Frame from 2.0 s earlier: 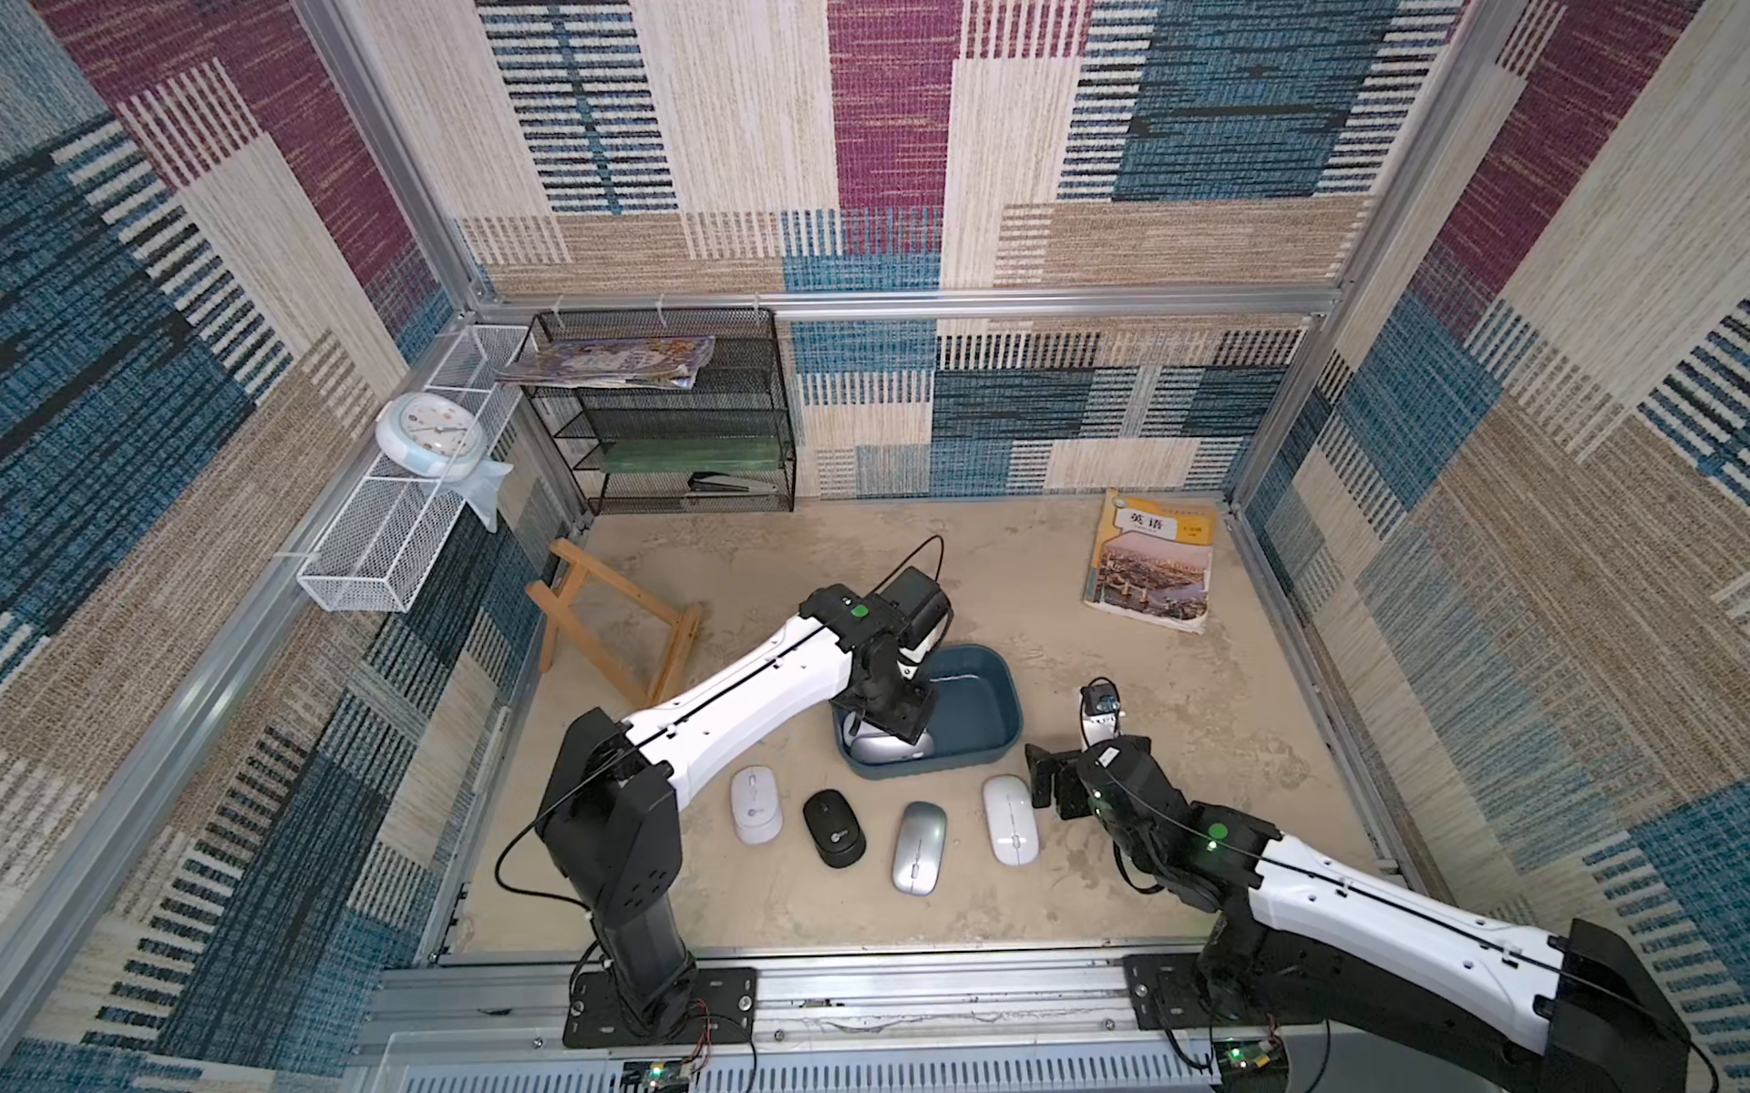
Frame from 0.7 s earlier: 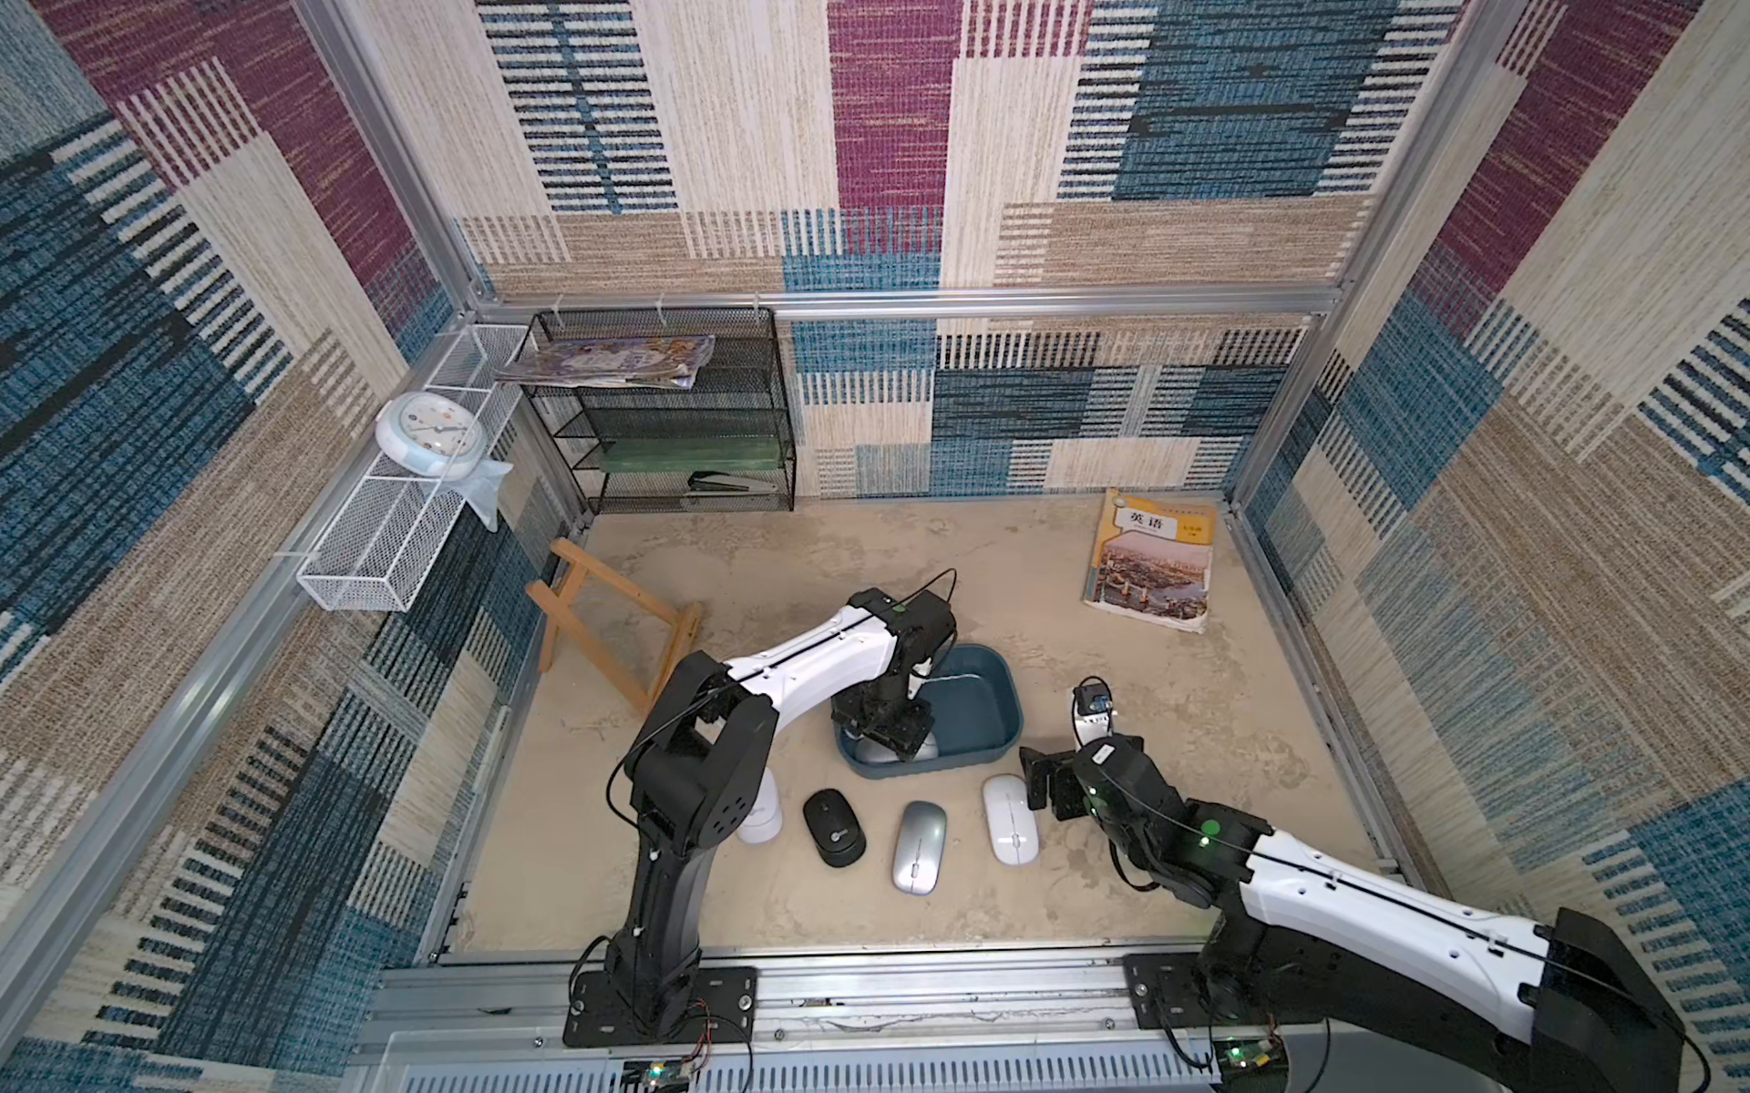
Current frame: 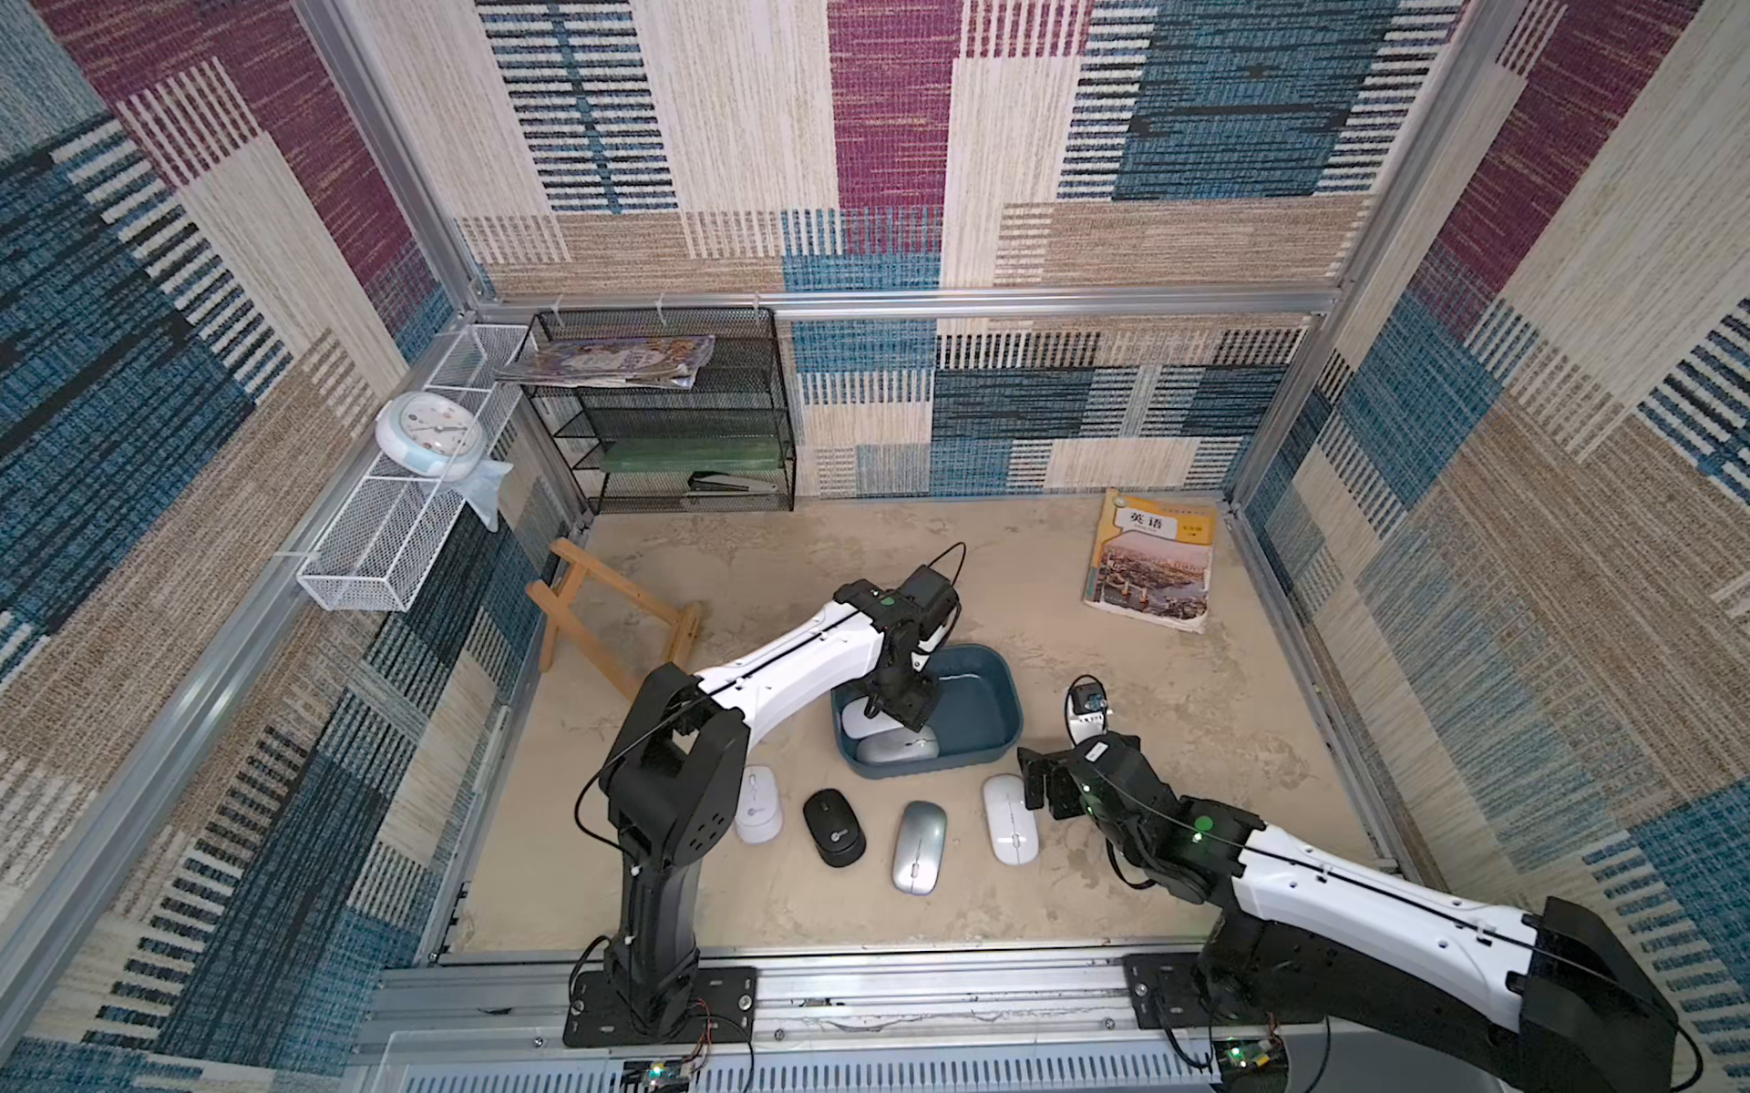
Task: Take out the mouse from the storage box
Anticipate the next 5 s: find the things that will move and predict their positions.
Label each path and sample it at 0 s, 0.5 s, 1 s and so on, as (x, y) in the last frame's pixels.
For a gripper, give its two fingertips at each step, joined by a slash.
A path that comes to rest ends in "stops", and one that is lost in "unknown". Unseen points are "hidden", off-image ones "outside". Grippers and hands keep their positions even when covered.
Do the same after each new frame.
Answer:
white computer mouse: (875, 719) (875, 719) (872, 713) (872, 716) (877, 710) (889, 705) (954, 724) (1055, 765) stops
robot's left gripper: (875, 693)/(920, 720) (873, 695)/(913, 730) (869, 692)/(907, 727) (873, 694)/(903, 723) (878, 683)/(911, 708) (883, 677)/(922, 697) (944, 695)/(987, 712) (1042, 737)/(1088, 754) (1061, 745)/(1106, 760) (1051, 745)/(1095, 760) (1052, 719)/(1113, 737)
robot's right gripper: (1020, 752)/(1090, 739) (1019, 750)/(1089, 737) (1018, 751)/(1088, 738) (1018, 750)/(1088, 737) (1019, 749)/(1089, 736) (1026, 729)/(1099, 723) (1074, 683)/(1151, 694) (1130, 684)/(1205, 703) (1160, 695)/(1230, 717) stops

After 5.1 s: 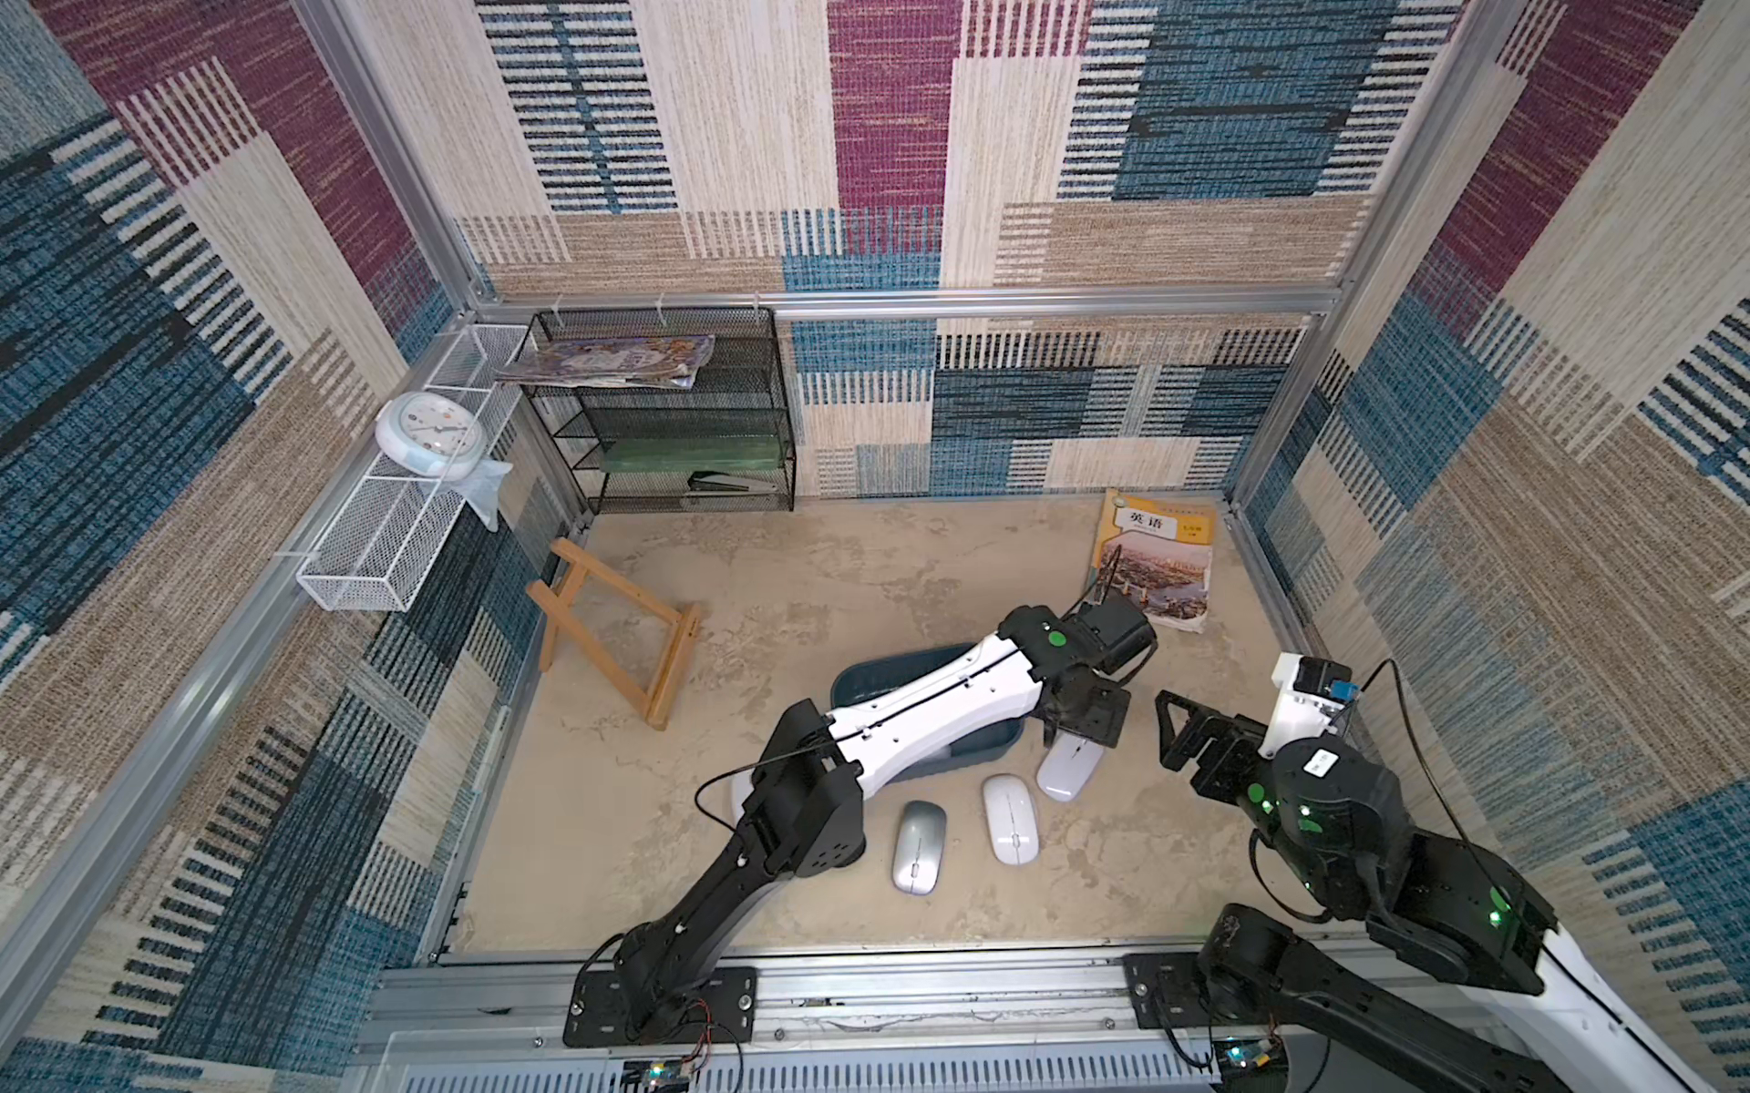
robot's left gripper: (1043, 706)/(1106, 726) (858, 684)/(927, 691) (674, 737)/(754, 722) (652, 754)/(732, 735) (652, 751)/(732, 731) (649, 751)/(729, 730) (650, 751)/(730, 731) (651, 751)/(731, 731) (655, 749)/(735, 731) stops
robot's right gripper: (1158, 697)/(1231, 720) (1103, 688)/(1181, 703) (978, 684)/(1053, 678) (908, 717)/(963, 702) (901, 744)/(950, 728) (888, 737)/(936, 720) (895, 719)/(944, 697) (887, 748)/(935, 716) (891, 752)/(942, 714) (894, 720)/(946, 684) (912, 744)/(960, 700)

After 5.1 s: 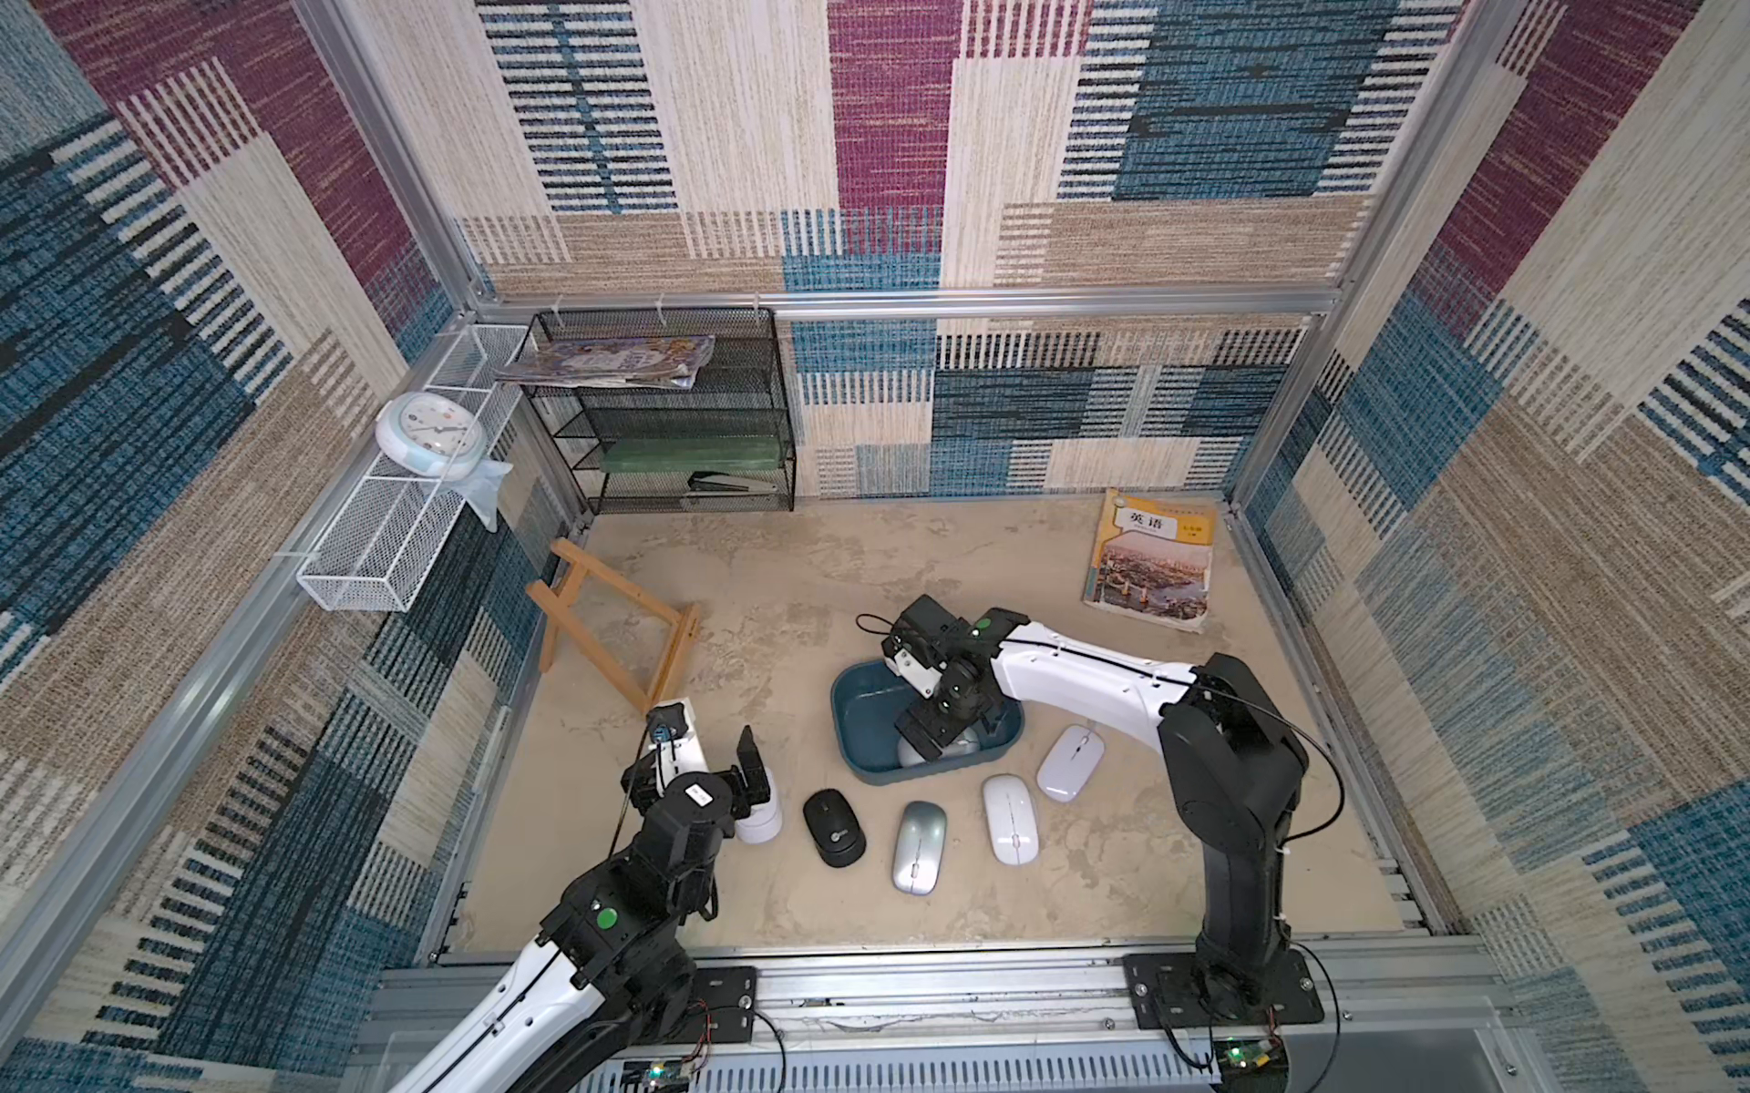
silver computer mouse: (938, 741) (955, 729) (964, 724) (967, 724) (968, 723) (968, 720) (968, 719) (967, 716) (963, 709) (960, 702) (999, 686)
robot's right gripper: (915, 748)/(961, 703) (925, 723)/(970, 686) (922, 689)/(974, 656) (936, 738)/(981, 699) (936, 732)/(970, 700) (926, 712)/(957, 685) (942, 735)/(979, 702) (934, 716)/(965, 690) (932, 728)/(967, 700) (932, 705)/(964, 681) (958, 653)/(996, 634)

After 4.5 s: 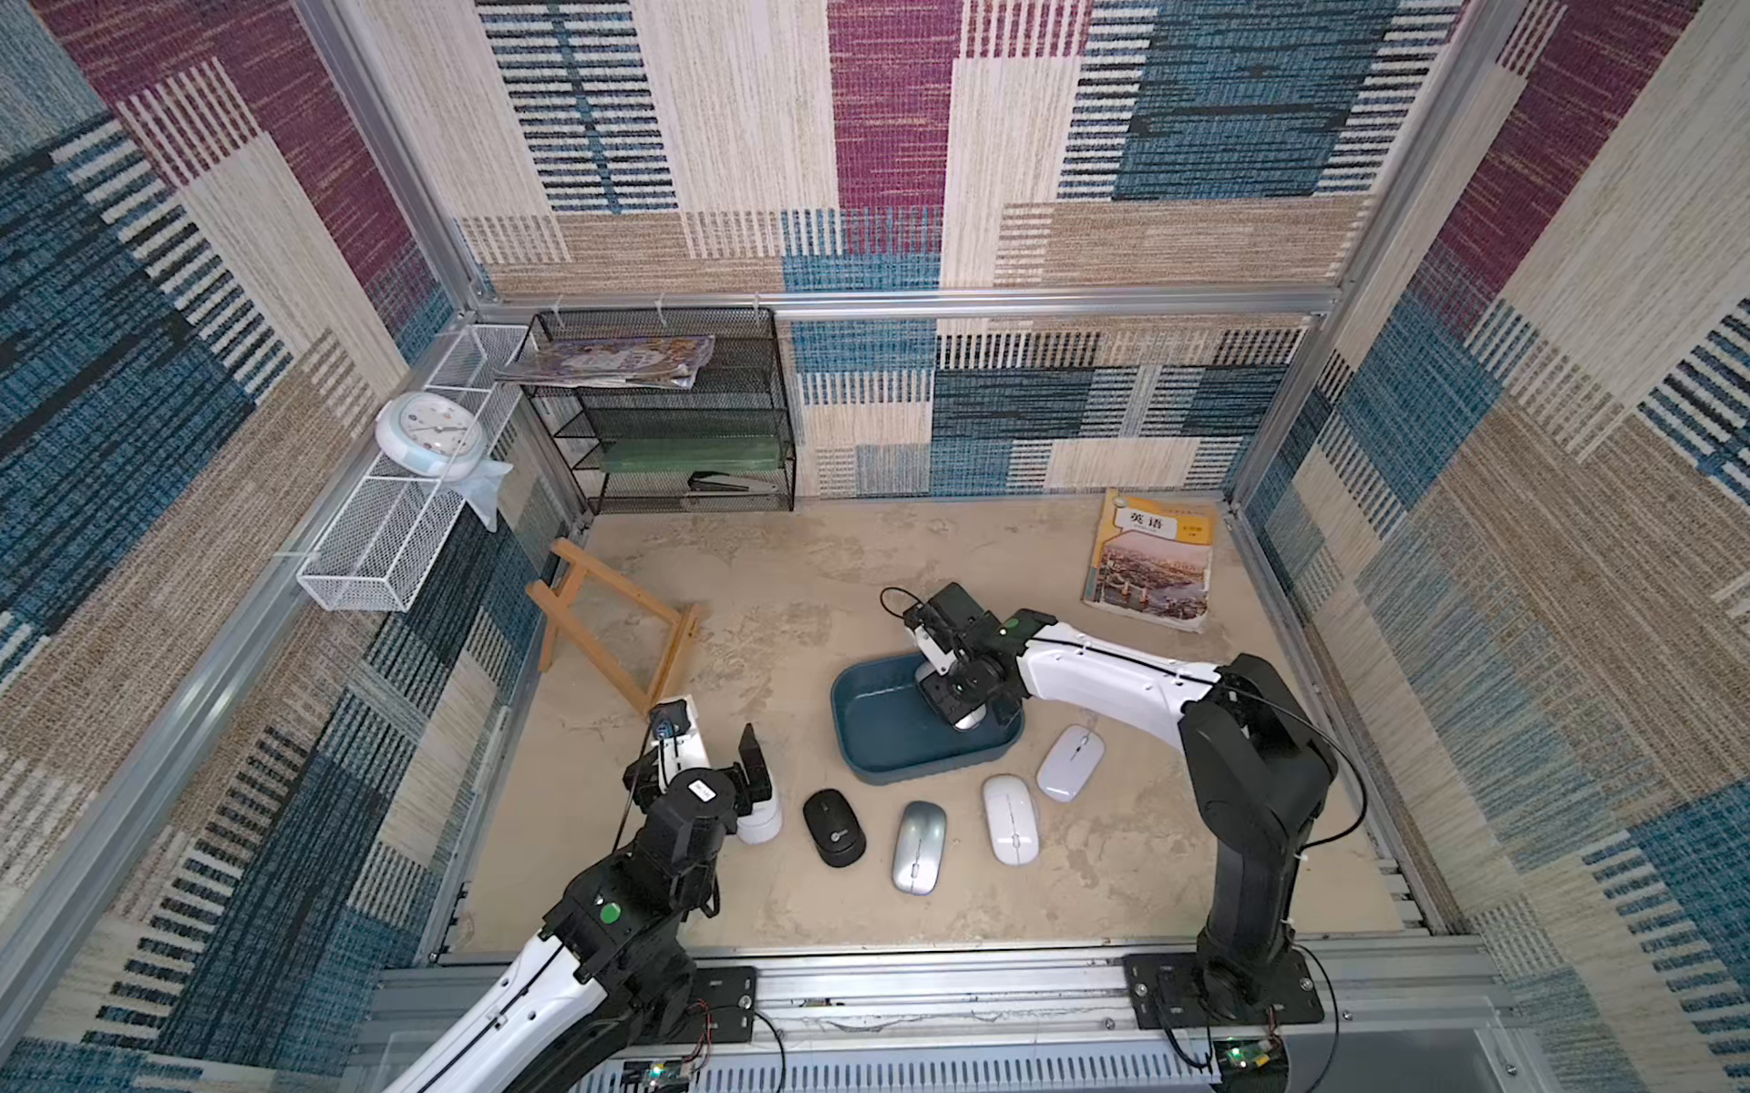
silver computer mouse: (960, 702) (999, 686) (1038, 669) (1068, 657) (1064, 663) stops
robot's left gripper: (670, 743)/(749, 729) (670, 743)/(749, 728) (669, 743)/(749, 728) (670, 743)/(749, 729) (671, 743)/(750, 729) (672, 741)/(751, 727) (672, 741)/(751, 727) (671, 741)/(751, 727) (653, 747)/(732, 727) (640, 723)/(716, 687) (630, 674)/(701, 633)
robot's right gripper: (932, 705)/(964, 681) (958, 653)/(996, 634) (1035, 640)/(1077, 633) (1046, 653)/(1087, 650) (1037, 659)/(1077, 656) (1036, 670)/(1078, 667) (1033, 661)/(1087, 658) (1057, 622)/(1121, 624) (1113, 608)/(1191, 615) (1109, 623)/(1185, 629) (1113, 638)/(1189, 643)

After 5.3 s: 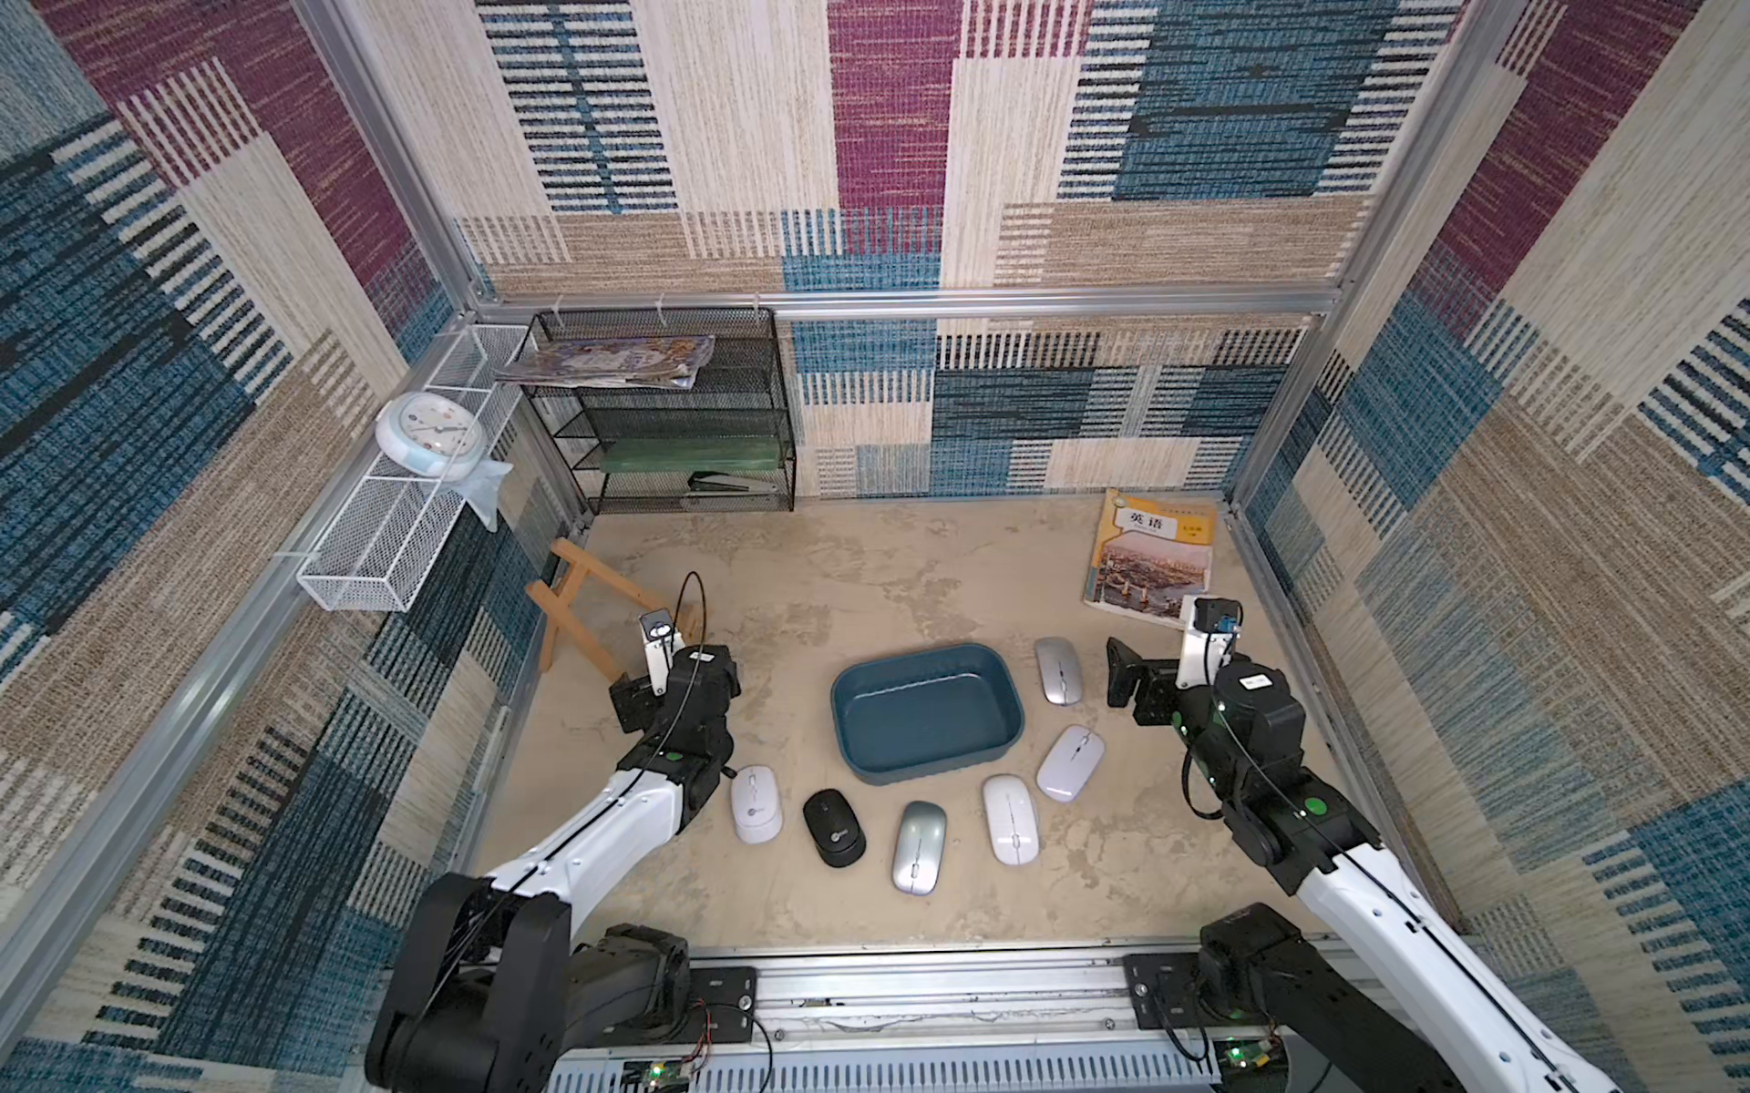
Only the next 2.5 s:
robot's left gripper: (628, 676)/(700, 650) (661, 676)/(731, 673) (660, 659)/(729, 654) stops
robot's right gripper: (1111, 640)/(1188, 640) (1125, 643)/(1205, 647) (1137, 656)/(1217, 663) (1158, 657)/(1236, 670) (1141, 650)/(1214, 653) (1136, 641)/(1208, 644)

